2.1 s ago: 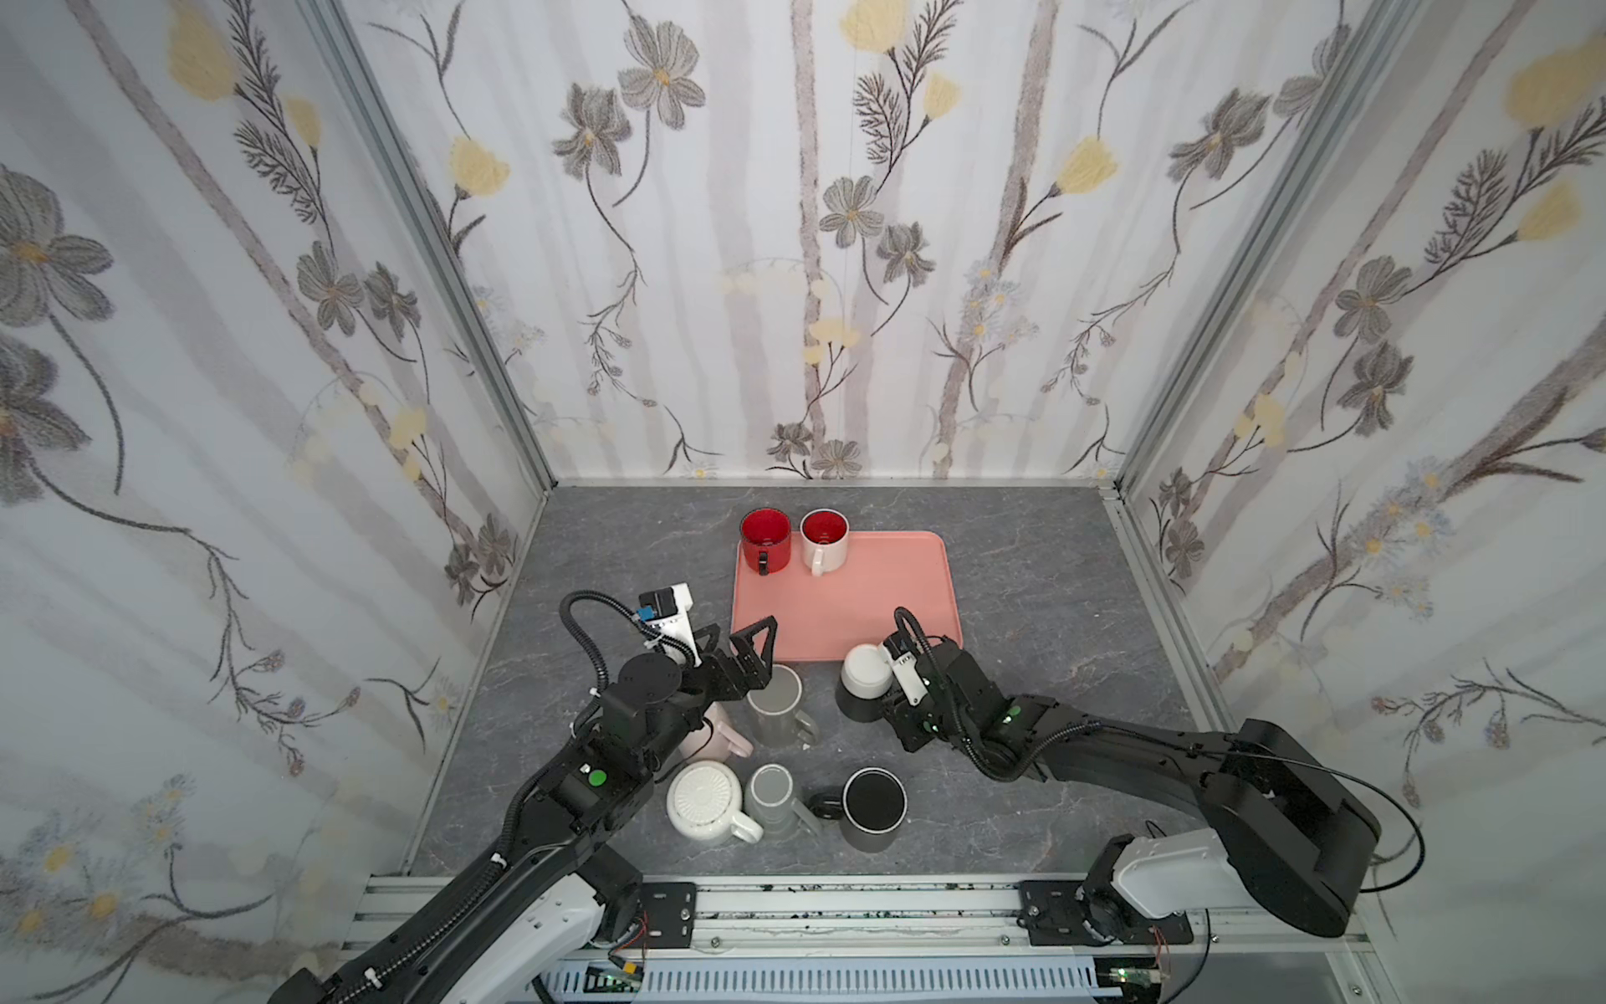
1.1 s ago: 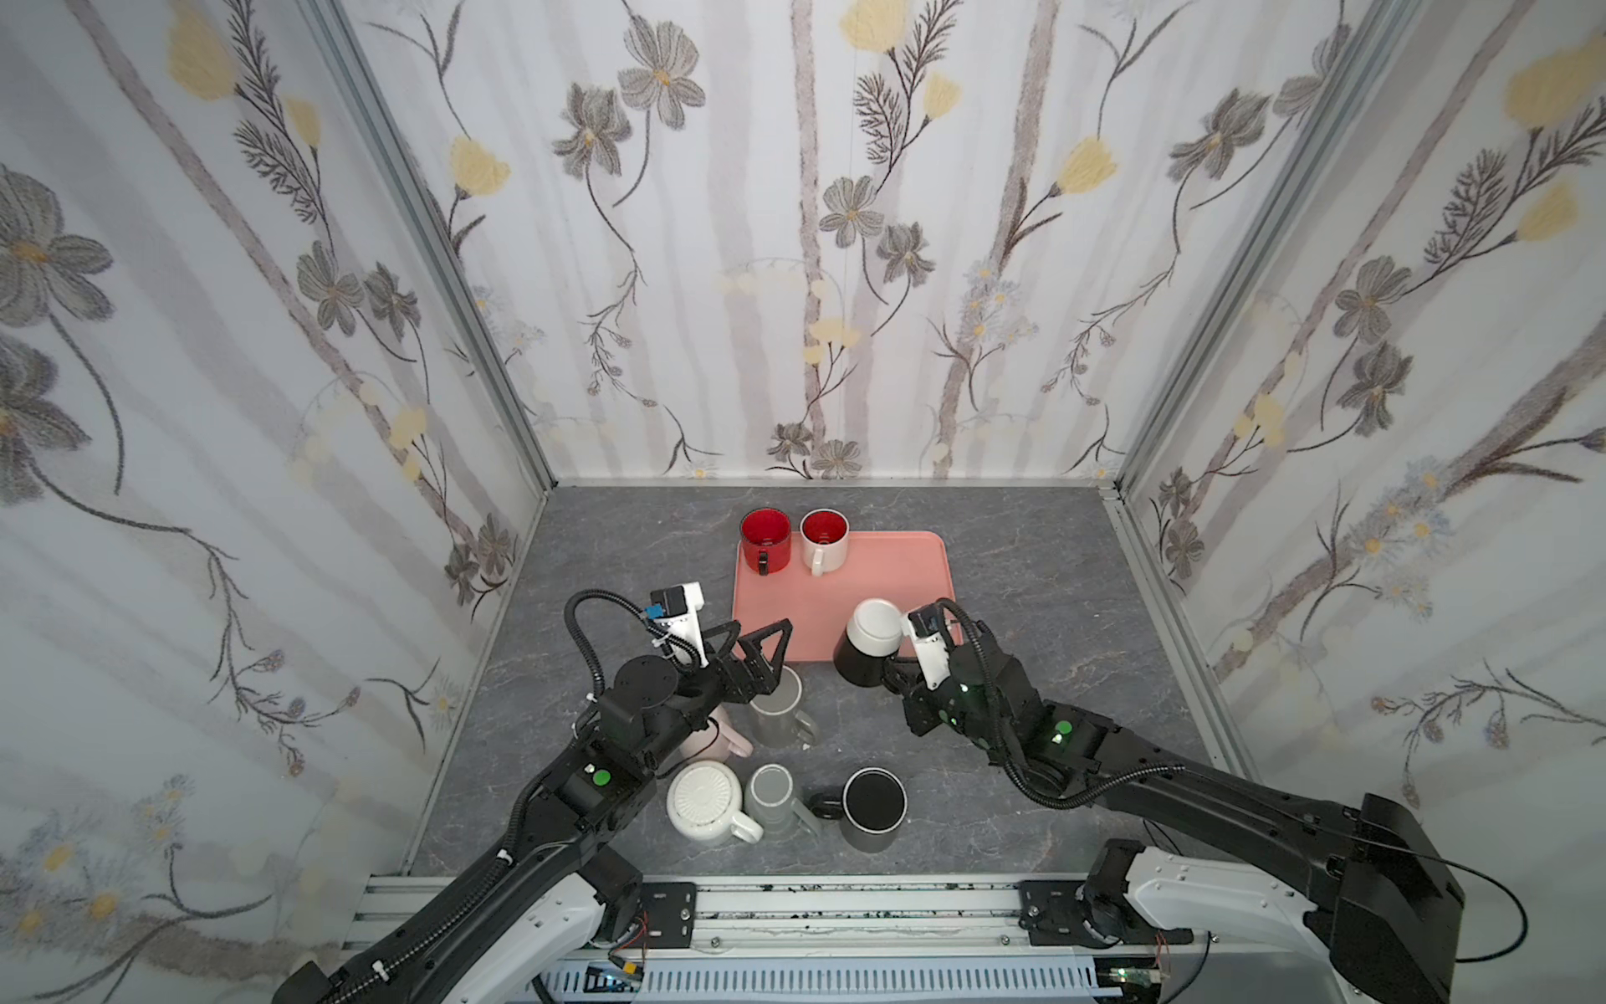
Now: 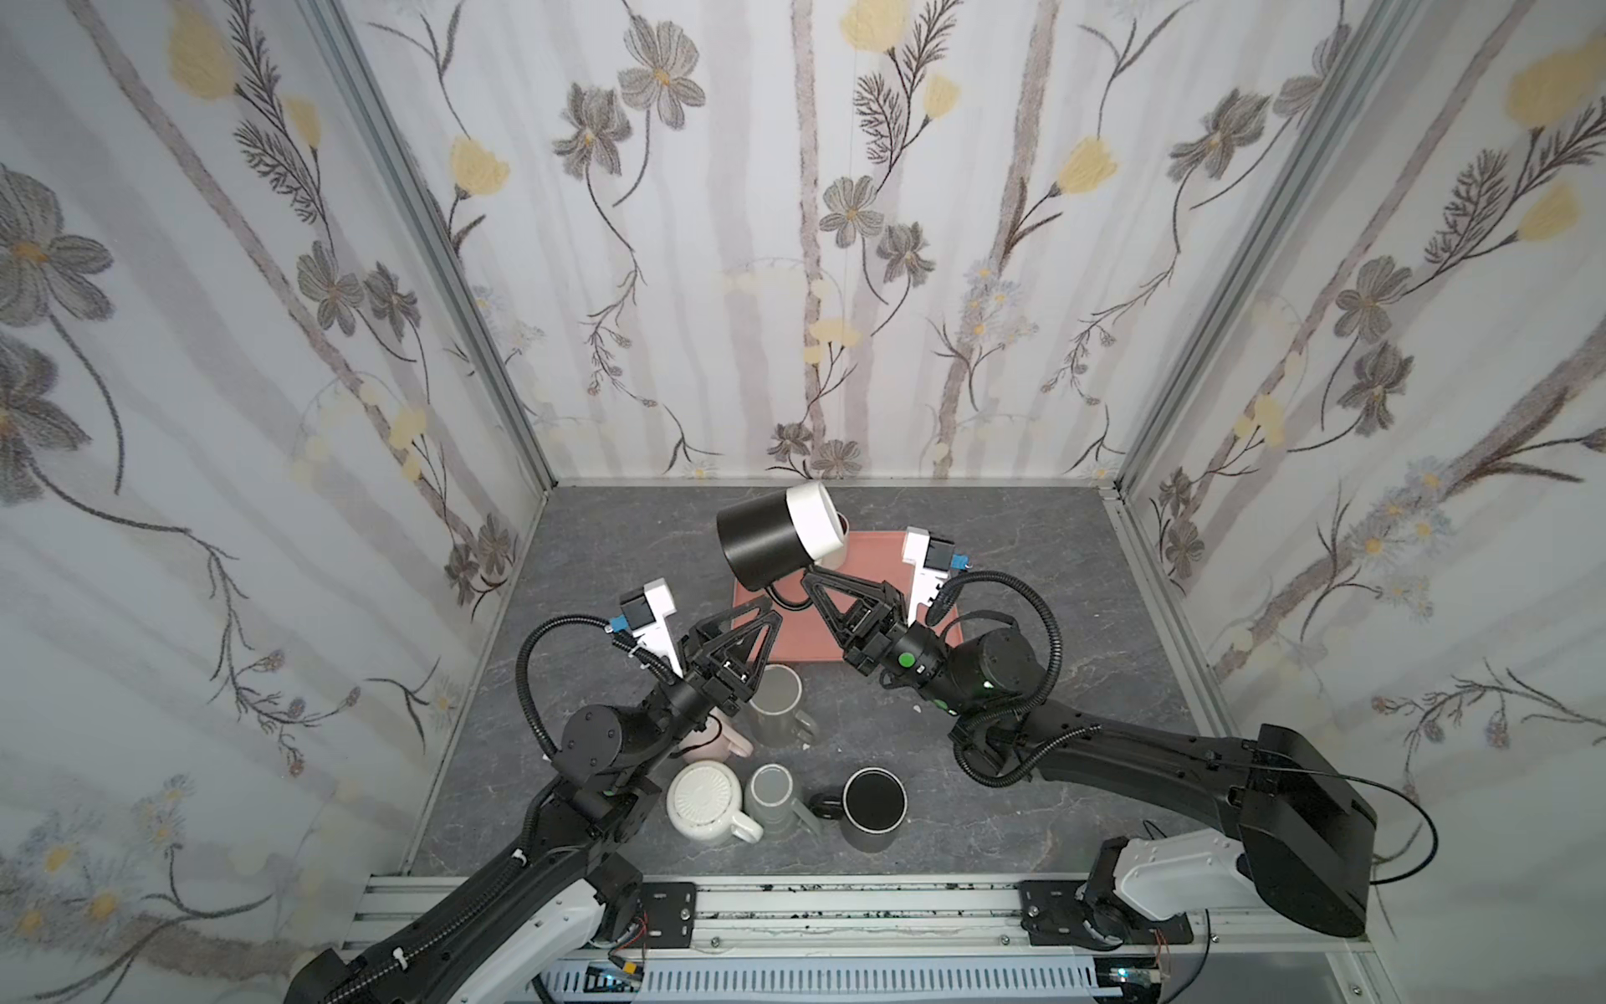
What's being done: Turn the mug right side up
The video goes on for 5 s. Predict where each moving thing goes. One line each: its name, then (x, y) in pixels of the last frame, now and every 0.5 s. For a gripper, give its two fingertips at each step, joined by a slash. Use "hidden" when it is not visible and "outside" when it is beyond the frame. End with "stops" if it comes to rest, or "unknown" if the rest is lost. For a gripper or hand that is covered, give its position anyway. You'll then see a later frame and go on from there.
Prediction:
black mug with white base: (780, 537) (768, 541) (768, 538) (808, 528) (866, 516) (879, 519) stops
left gripper: (765, 597)/(780, 615) (759, 598)/(773, 607) (767, 591)/(778, 597) (802, 572)/(814, 576) (851, 549)/(866, 551) (872, 547)/(884, 550) (867, 557)/(881, 560) (862, 557)/(885, 559) (852, 546)/(896, 551) (842, 514)/(892, 517) (790, 567)/(844, 567)
right gripper: (803, 580)/(811, 570) (797, 594)/(804, 582) (804, 612)/(812, 591) (864, 626)/(881, 611) (940, 641)/(972, 638) (959, 657)/(995, 656) (971, 656)/(1008, 659) (976, 658)/(1014, 663) (974, 658)/(1012, 663) (950, 669)/(988, 669) (855, 714)/(891, 693)

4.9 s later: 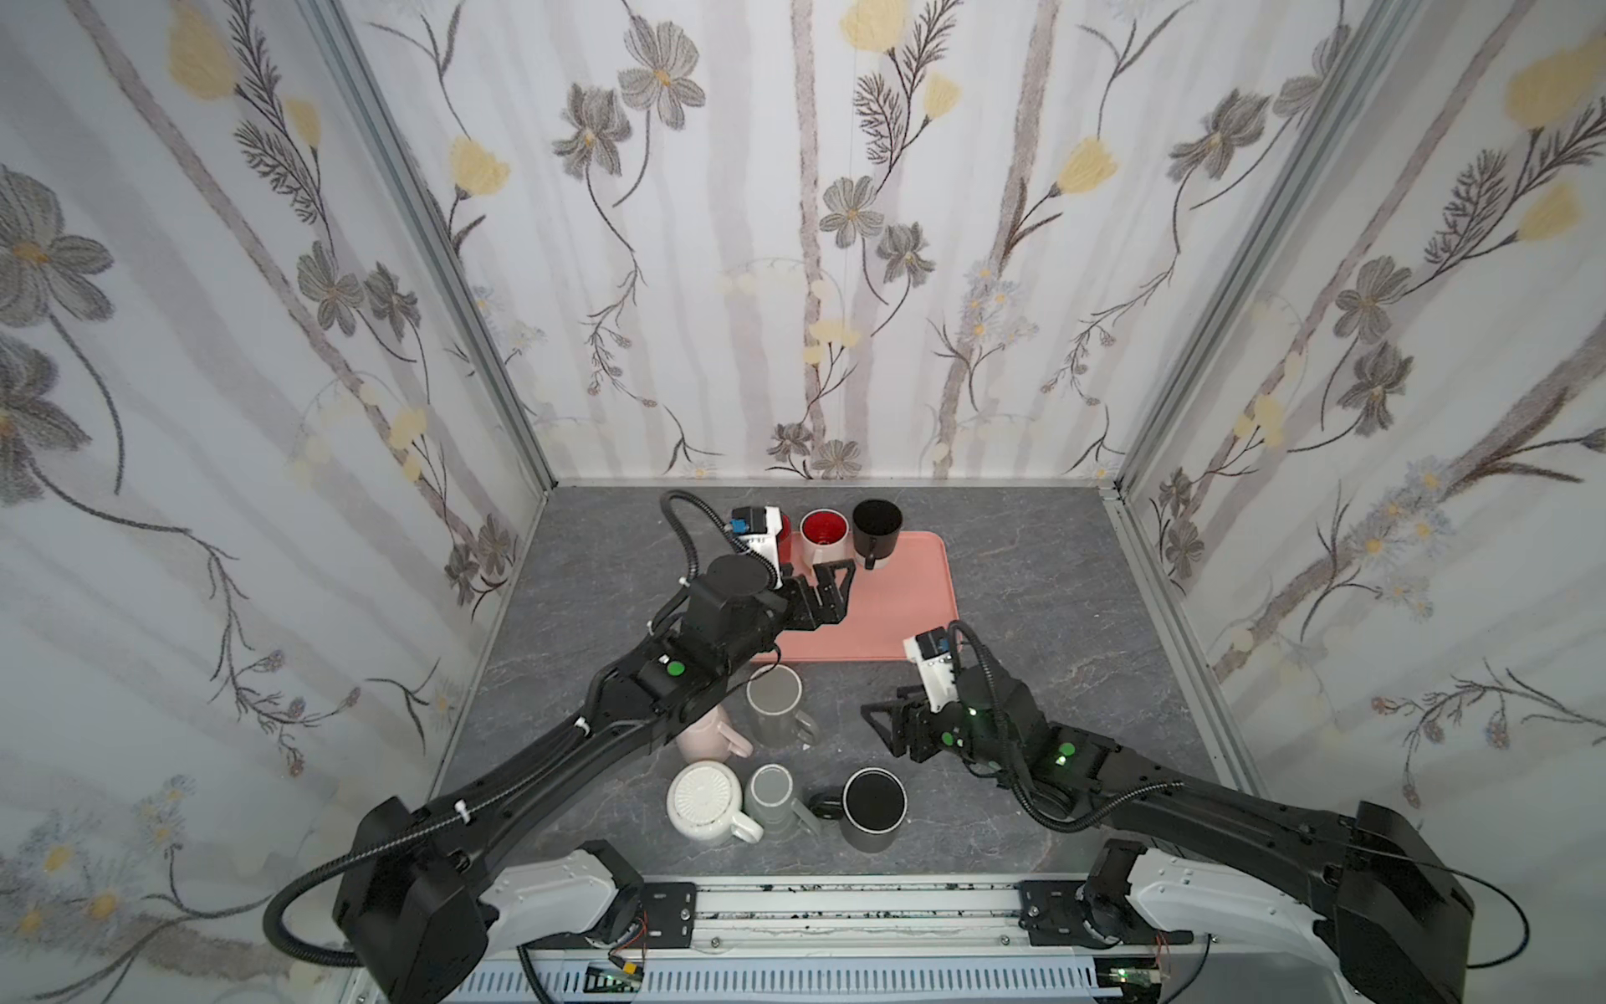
tall gray mug: (778, 705) (778, 705) (778, 705) (780, 705) (806, 683) (853, 620) (863, 563) (836, 557) (835, 562) (858, 555) (882, 548)
left gripper: (800, 562)/(853, 562) (723, 600)/(783, 595) (708, 612)/(768, 607) (708, 615)/(768, 610) (715, 615)/(773, 612) (750, 617)/(803, 622) (802, 617)/(828, 631) (814, 609)/(828, 622) (821, 603)/(832, 612) (842, 592)/(853, 600) (863, 582)/(875, 587)
right gripper: (863, 710)/(901, 690) (800, 735)/(831, 710) (795, 733)/(816, 715) (800, 728)/(811, 718) (818, 713)/(828, 705) (866, 655)/(876, 648) (870, 605)/(880, 599) (844, 602)/(854, 595) (849, 611)/(863, 604) (890, 612)/(911, 607) (930, 614)/(959, 611)

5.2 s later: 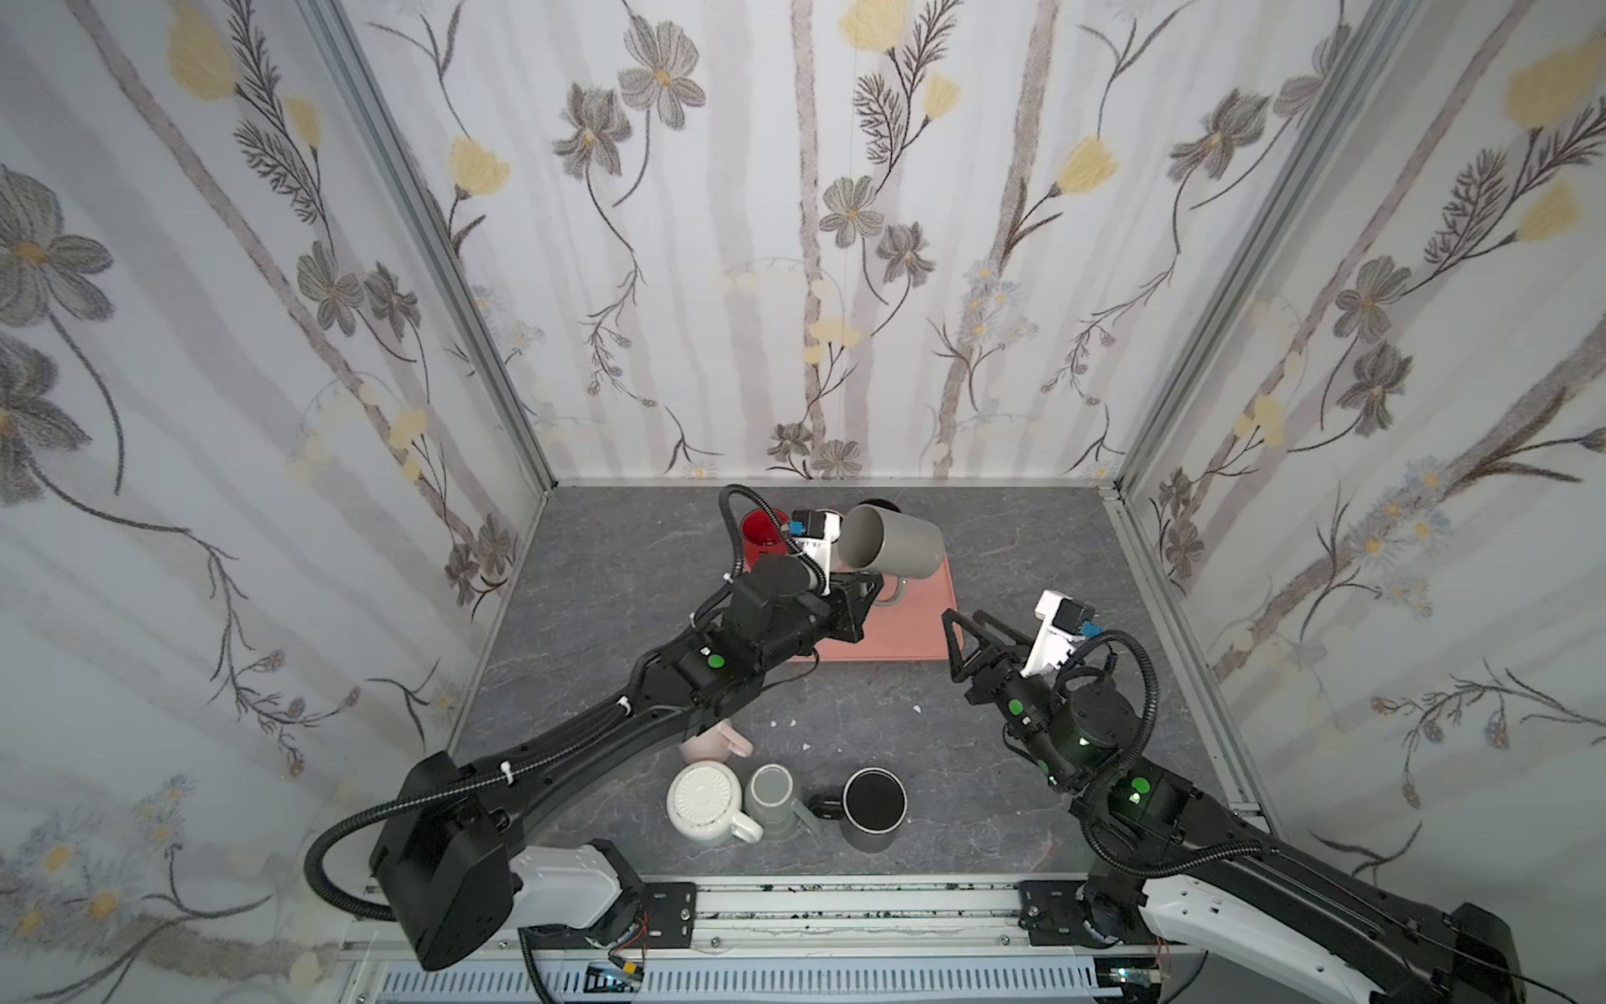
tall gray mug: (891, 545) (914, 533) (934, 525) (930, 537) stops
left gripper: (871, 577)/(883, 582) (899, 561)/(911, 565) (921, 550)/(934, 552) (918, 565)/(931, 568) (913, 566)/(934, 569) (895, 564)/(939, 569) (854, 572)/(904, 575) (813, 581)/(869, 582) (763, 593)/(824, 591) (681, 621)/(745, 609) (635, 635)/(703, 618)
right gripper: (946, 615)/(979, 612) (982, 638)/(1019, 641) (1009, 663)/(1046, 668) (1023, 668)/(1061, 673) (1029, 668)/(1069, 676) (1022, 671)/(1062, 679) (975, 688)/(1015, 687) (928, 704)/(968, 694) (870, 725)/(911, 707) (777, 752)/(818, 732) (734, 742)/(763, 719)

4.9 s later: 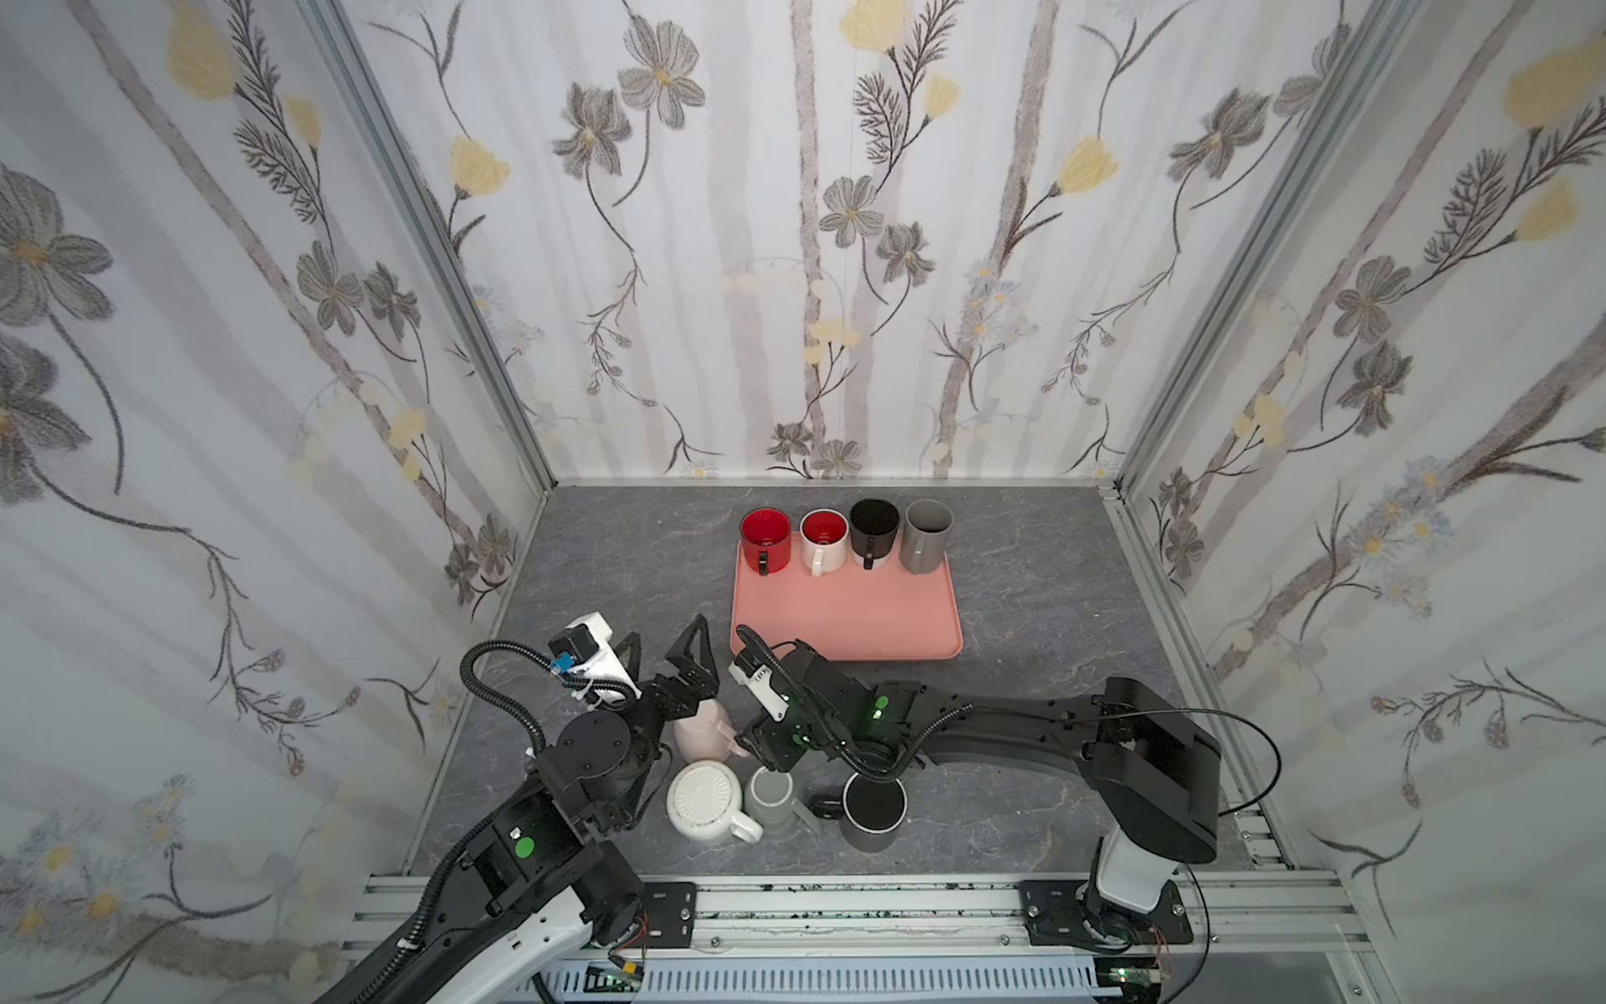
pale pink mug: (708, 730) (708, 730) (707, 729) (730, 712) (768, 682) (785, 678) (792, 692) (802, 698) (810, 693) stops
left gripper: (635, 635)/(703, 617) (635, 637)/(703, 619) (637, 638)/(705, 620) (641, 638)/(709, 621) (650, 638)/(717, 622) (661, 636)/(724, 622) (681, 633)/(733, 622) (710, 640)/(753, 635) (741, 651)/(781, 657) (760, 658)/(798, 670) (761, 663)/(794, 673)
right gripper: (735, 740)/(765, 718) (729, 746)/(756, 724) (725, 744)/(741, 730) (738, 732)/(751, 723) (766, 714)/(779, 706) (778, 716)/(790, 708) (784, 730)/(795, 720) (792, 740)/(804, 725) (796, 739)/(811, 717) (803, 734)/(823, 707) (821, 716)/(850, 692)

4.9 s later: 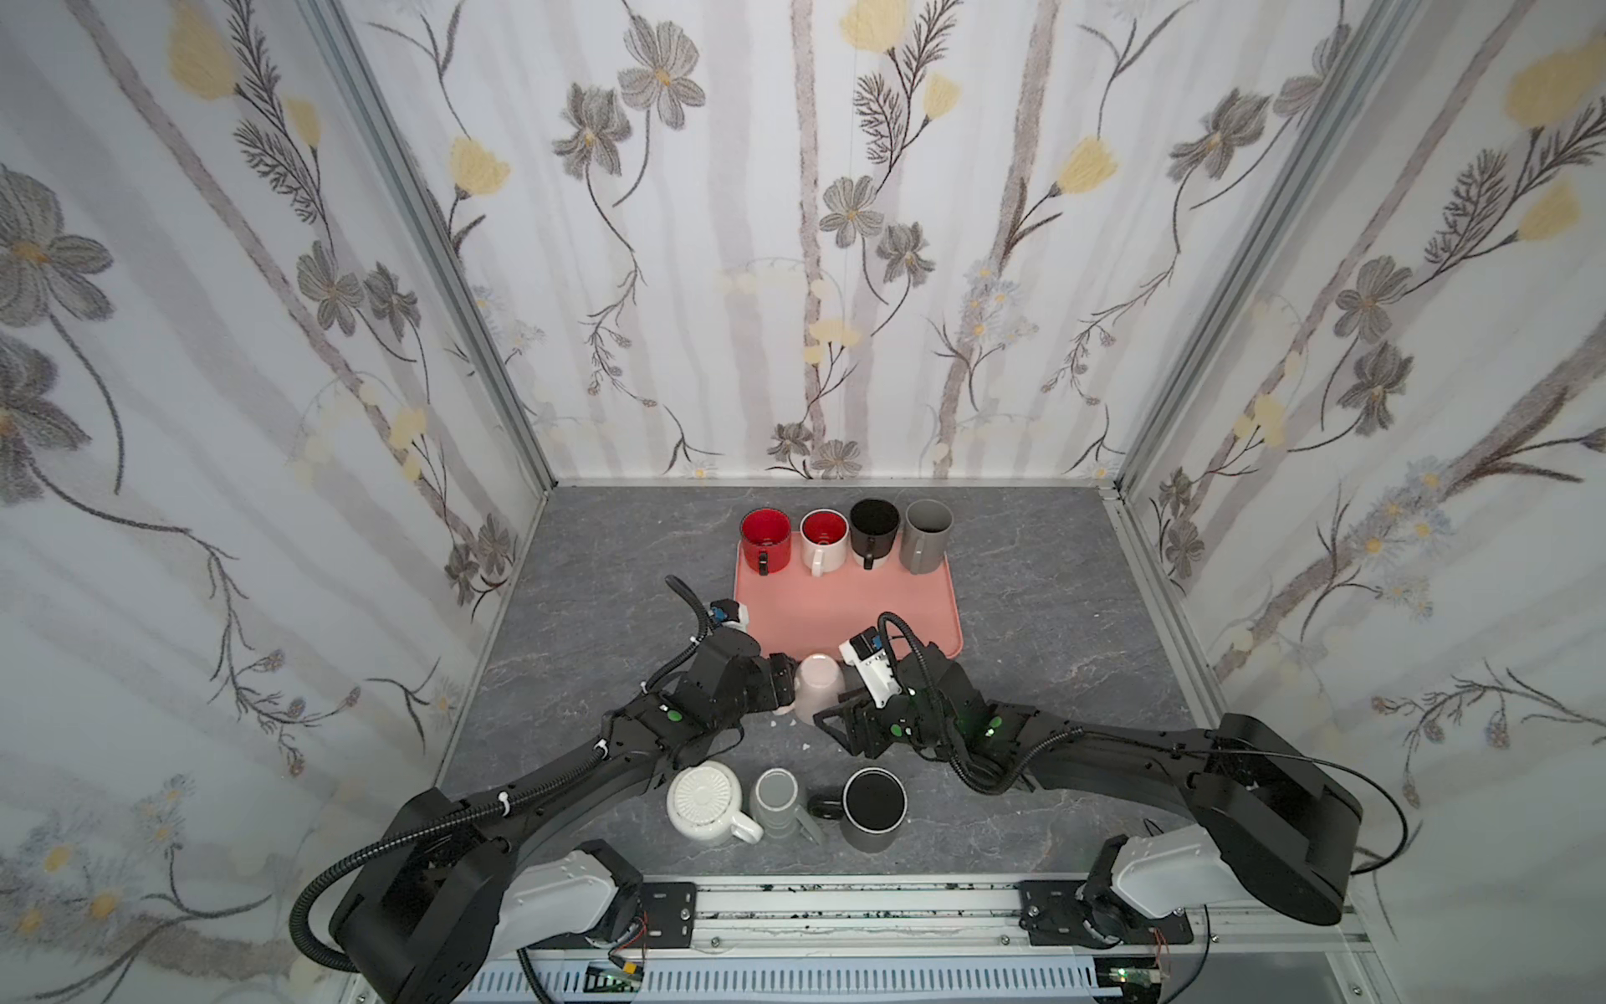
pale pink mug: (818, 688) (816, 690) (843, 690) (861, 690) (863, 690) (863, 687) (863, 682) (863, 678) (863, 675) (853, 651) (827, 611)
left gripper: (760, 660)/(795, 668) (763, 673)/(788, 695) (800, 677)/(819, 704) (808, 680)/(830, 706) (834, 703)/(848, 730) (838, 710)/(848, 722) (839, 707)/(849, 717) (841, 705)/(851, 713) (840, 702)/(850, 710) (828, 678)/(839, 685) (808, 641)/(820, 646)
right gripper: (816, 720)/(843, 695) (843, 700)/(876, 680) (862, 698)/(895, 680) (884, 692)/(919, 678) (901, 690)/(936, 678) (903, 690)/(939, 678) (900, 691)/(938, 678) (898, 693)/(936, 680) (897, 690)/(934, 677) (894, 676)/(927, 662) (876, 661)/(903, 640)

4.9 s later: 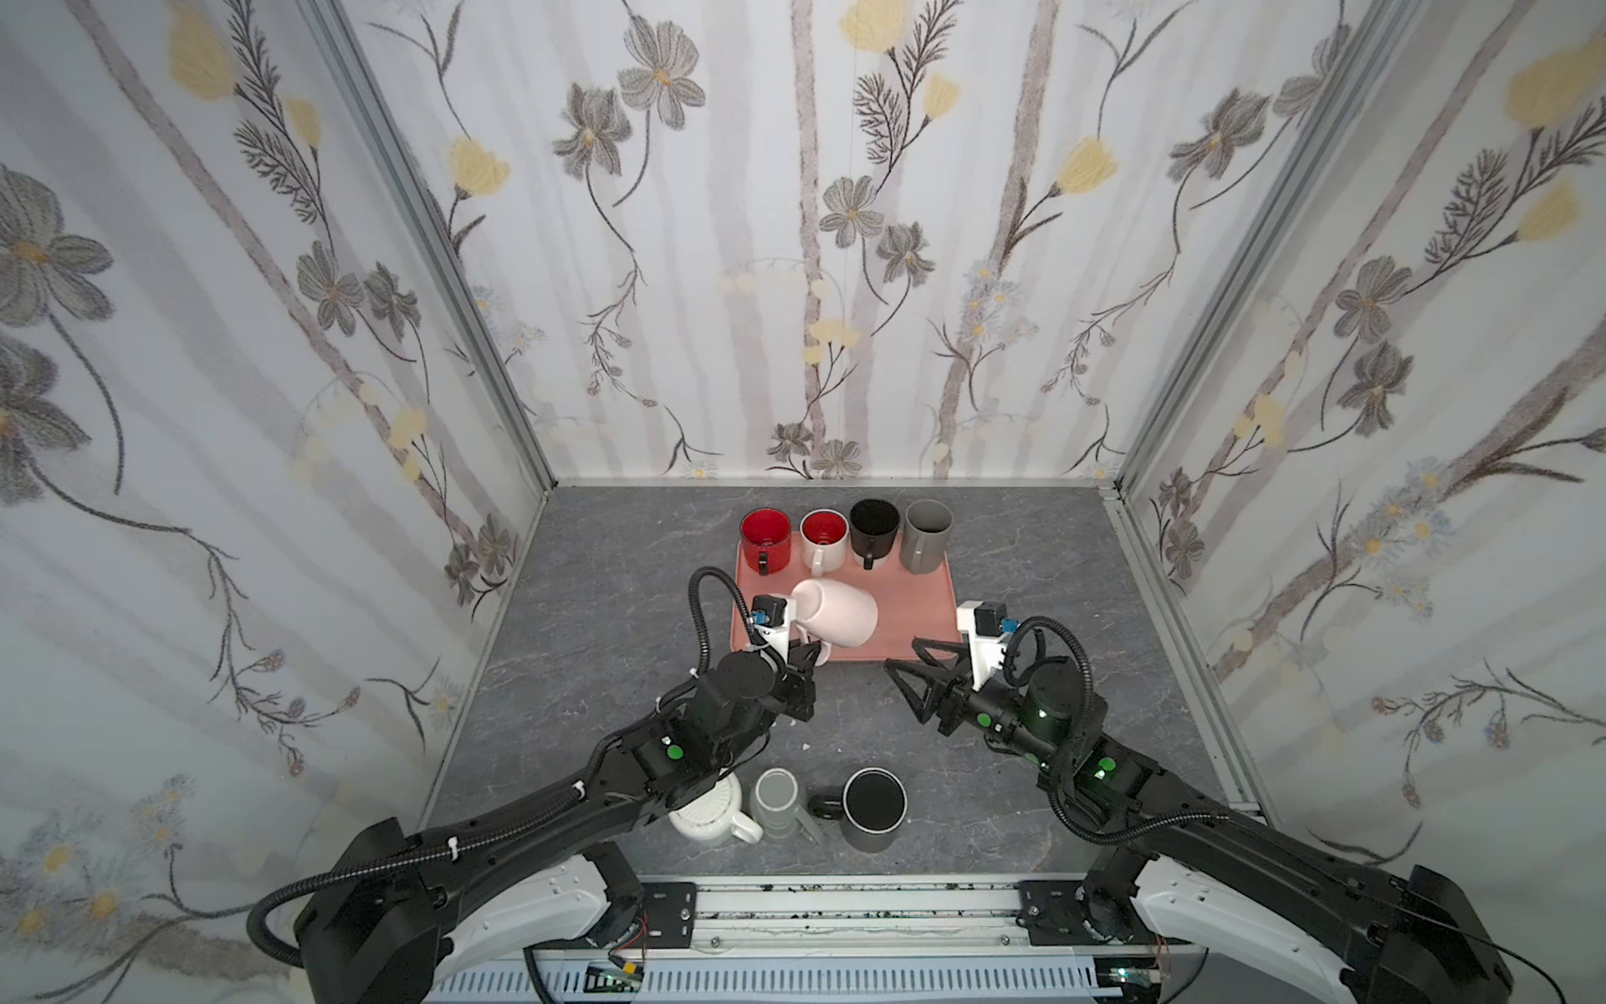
pale pink mug: (833, 615) (811, 600) (791, 589) (782, 585) (796, 557) (794, 568) (771, 604) (755, 615) stops
left gripper: (811, 643)/(823, 648) (800, 635)/(813, 640) (791, 629)/(804, 634) (786, 626)/(799, 631) (763, 616)/(787, 633) (710, 611)/(750, 632) (680, 616)/(725, 630) (681, 618)/(727, 630) (690, 622)/(739, 632) (698, 627)/(751, 635) (721, 637)/(777, 645)
right gripper: (886, 663)/(916, 643) (850, 657)/(866, 632) (819, 648)/(827, 624) (803, 633)/(812, 621) (818, 603)/(825, 596) (813, 605)/(822, 598) (784, 631)/(795, 623) (767, 642)/(781, 634) (781, 660)/(806, 646) (795, 677)/(831, 658) (812, 758)/(847, 738)

